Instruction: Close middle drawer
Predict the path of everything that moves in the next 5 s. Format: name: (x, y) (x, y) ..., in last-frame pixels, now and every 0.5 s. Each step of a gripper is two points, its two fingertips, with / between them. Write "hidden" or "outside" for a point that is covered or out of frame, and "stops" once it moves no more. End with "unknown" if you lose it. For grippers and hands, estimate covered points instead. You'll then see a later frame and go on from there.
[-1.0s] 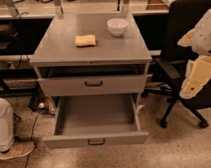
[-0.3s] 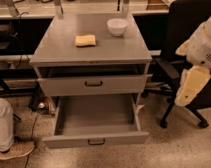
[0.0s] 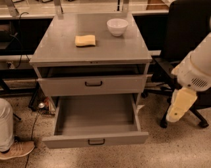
gray drawer with black handle: (96, 119) (96, 119) (96, 119) (96, 119) (96, 119) (96, 119) (96, 119) (96, 119) (96, 119) (96, 118) (96, 113)
robot gripper: (171, 120)/(172, 72) (164, 138)/(168, 94) (164, 141)/(168, 99) (159, 154)/(164, 118) (151, 161)/(157, 133) (144, 160)/(151, 139) (140, 154)/(147, 138) (139, 153)/(146, 138) (133, 151)/(141, 137) (126, 147)/(133, 135) (123, 146)/(130, 133)

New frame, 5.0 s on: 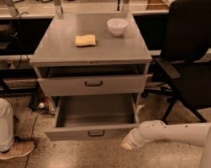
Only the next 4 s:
gray drawer with black handle: (96, 113) (96, 110) (96, 108) (96, 106) (96, 100) (95, 97) (95, 95) (95, 93) (95, 93)
robot gripper: (123, 146)/(130, 133) (120, 139)/(126, 128) (119, 133)/(124, 124) (120, 129)/(125, 120) (122, 126)/(126, 116) (120, 121)/(123, 112) (117, 116)/(120, 108) (116, 114)/(119, 106) (118, 118)/(121, 110)

